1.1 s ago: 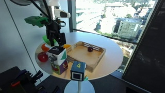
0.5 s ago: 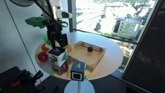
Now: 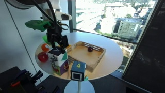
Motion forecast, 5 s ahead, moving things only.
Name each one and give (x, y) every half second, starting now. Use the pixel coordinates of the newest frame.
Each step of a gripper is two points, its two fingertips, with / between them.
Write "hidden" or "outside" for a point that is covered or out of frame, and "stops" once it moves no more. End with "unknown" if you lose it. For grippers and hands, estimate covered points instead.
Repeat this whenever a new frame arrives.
black and white soft cube: (58, 57) (58, 57) (59, 57) (61, 55) (63, 51) (67, 49) (70, 48) (73, 48) (74, 48) (72, 49) (71, 51)
gripper: (63, 54)/(54, 50) (62, 55)/(56, 52) (61, 54)/(58, 53) (62, 52)/(60, 51) (65, 49)/(63, 48) (68, 46)/(66, 45) (72, 45)/(70, 44) (74, 45)/(73, 45) (75, 46)/(73, 45) (77, 45)/(70, 43) (76, 44)/(69, 41)

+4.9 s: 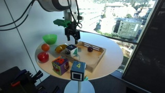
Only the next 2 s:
gripper: (76, 44)/(69, 41) (70, 42)/(63, 39) (63, 40)/(56, 37) (56, 36)/(49, 34) (53, 32)/(46, 30)

